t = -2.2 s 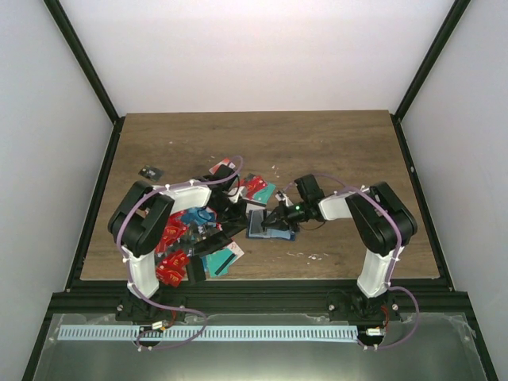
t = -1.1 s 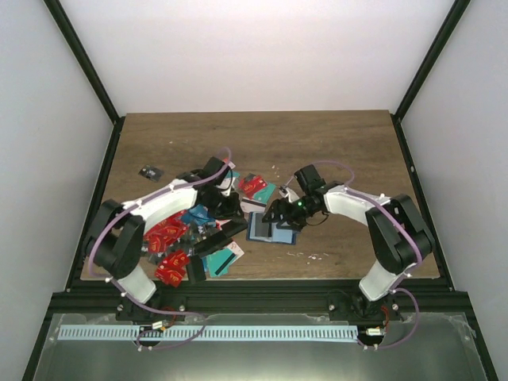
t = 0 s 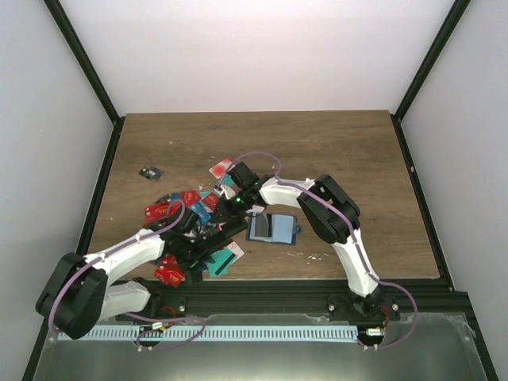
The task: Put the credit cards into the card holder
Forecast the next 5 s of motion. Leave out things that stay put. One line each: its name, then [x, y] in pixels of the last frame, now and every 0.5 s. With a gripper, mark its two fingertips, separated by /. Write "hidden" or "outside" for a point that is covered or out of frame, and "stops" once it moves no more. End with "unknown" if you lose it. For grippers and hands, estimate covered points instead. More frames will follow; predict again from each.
black card: [209, 245] [216, 241] [217, 240] [217, 238] [217, 238] [217, 238] [200, 217] [220, 207] [251, 212] [264, 220] [267, 223]
robot's left gripper: [207, 267]/[213, 262] [203, 247]/[208, 242] [193, 235]/[202, 229] [191, 236]/[200, 230] [196, 230]/[200, 227] [198, 226]/[199, 225] [189, 212]/[189, 212] [205, 183]/[205, 183] [252, 202]/[252, 202] [262, 210]/[262, 210] [264, 211]/[264, 211]
robot's right gripper: [211, 222]/[215, 222] [224, 236]/[227, 236] [222, 234]/[226, 234] [214, 224]/[217, 225] [210, 226]/[213, 226] [211, 225]/[214, 225] [208, 218]/[215, 219] [237, 193]/[249, 194] [268, 218]/[281, 221] [279, 230]/[289, 234] [289, 236]/[294, 238]

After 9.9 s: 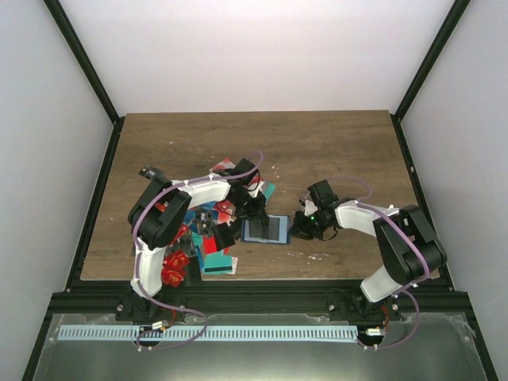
black card: [271, 229] [271, 229] [270, 229] [270, 229] [270, 229] [270, 229] [269, 229] [262, 228] [253, 228] stops
robot's left gripper: [266, 220]/[266, 220] [269, 219]/[269, 219] [268, 220]/[270, 220] [258, 220]/[271, 218] [260, 220]/[260, 220] [261, 232]/[261, 232] [261, 232]/[261, 232] [259, 230]/[260, 230] [231, 207]/[232, 206] [211, 225]/[215, 224] [200, 235]/[209, 232]
robot's right gripper: [289, 233]/[290, 234] [287, 233]/[288, 234] [287, 233]/[289, 234] [288, 228]/[289, 229] [276, 222]/[280, 225] [276, 227]/[281, 230] [272, 226]/[277, 230] [264, 224]/[269, 227] [243, 220]/[251, 224] [229, 210]/[239, 215] [247, 224]/[259, 227]

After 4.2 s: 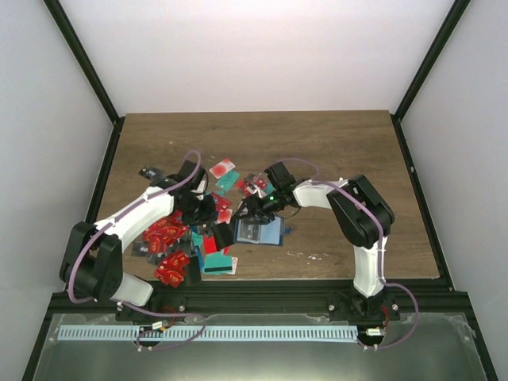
black printed card: [205, 224] [205, 224] [205, 224] [205, 224] [205, 224] [205, 223] [205, 223] [206, 222] [206, 222] [210, 219] [219, 215]
robot's left gripper: [213, 220]/[216, 219] [208, 226]/[212, 225] [192, 236]/[206, 232] [191, 223]/[204, 217] [194, 222]/[206, 216] [198, 220]/[206, 215] [198, 219]/[205, 215] [198, 217]/[203, 214] [199, 216]/[203, 213] [205, 212]/[205, 211] [203, 208]/[203, 207]
robot's right gripper: [234, 218]/[243, 223] [236, 202]/[246, 205] [242, 236]/[255, 238] [219, 211]/[226, 213] [209, 206]/[212, 207] [209, 213]/[212, 214] [210, 214]/[212, 215] [210, 214]/[212, 215] [210, 214]/[212, 215] [209, 216]/[211, 217] [214, 211]/[217, 213]

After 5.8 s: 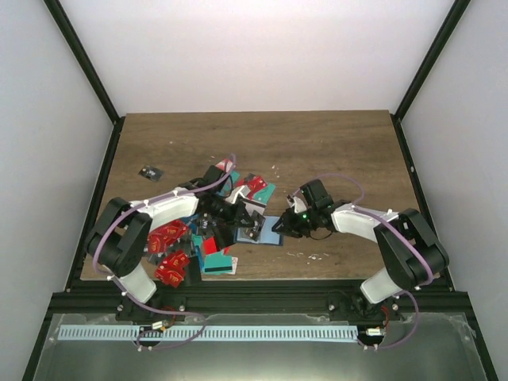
blue card holder: [260, 229] [260, 229] [259, 230] [258, 230] [257, 230] [256, 229] [256, 228] [255, 227] [253, 227] [251, 226] [250, 223]
black card: [249, 229] [249, 229] [248, 229] [247, 229] [247, 229] [246, 227] [245, 227] [245, 226] [243, 225] [240, 224] [240, 220]
black printed card: [254, 225] [256, 227] [260, 227] [264, 228] [265, 227] [266, 227] [265, 226] [264, 226] [261, 225] stops
robot's left gripper: [254, 225]/[254, 225] [255, 226]/[255, 226] [258, 227]/[258, 227] [264, 227]/[264, 227] [266, 228]/[266, 228] [267, 228]/[267, 228] [265, 228]/[265, 228] [265, 226]/[265, 226] [265, 227]/[266, 227] [257, 224]/[258, 224] [260, 223]/[261, 223]

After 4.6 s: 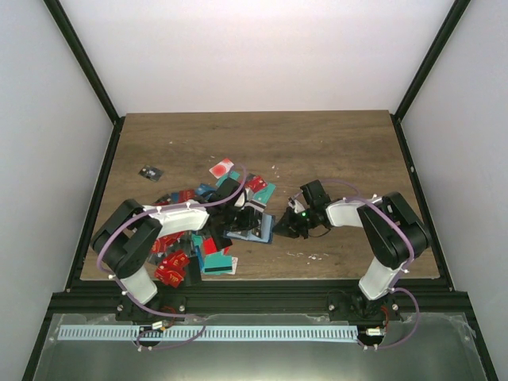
blue card holder: [250, 225] [250, 222] [249, 221] [238, 220] stops
black card: [240, 223] [240, 219] [239, 217] [228, 217] stops
black printed card: [256, 223] [259, 221] [259, 221] [243, 218] [245, 218] [246, 218] [247, 218] [247, 218] [247, 218] [246, 218] [238, 215]
robot's left gripper: [257, 224]/[257, 224] [261, 223]/[261, 223] [260, 222]/[261, 222] [244, 219]/[244, 219] [243, 219]/[243, 219] [248, 220]/[248, 219] [248, 220]/[248, 220] [248, 220]/[248, 219] [248, 219]/[248, 219] [246, 219]/[247, 219] [239, 215]/[239, 215]
robot's right gripper: [272, 230]/[274, 232] [271, 230]/[271, 231] [269, 230]/[270, 230] [266, 229]/[266, 229] [260, 223]/[266, 227] [262, 218]/[271, 223] [267, 224]/[277, 229] [271, 226]/[284, 232] stops

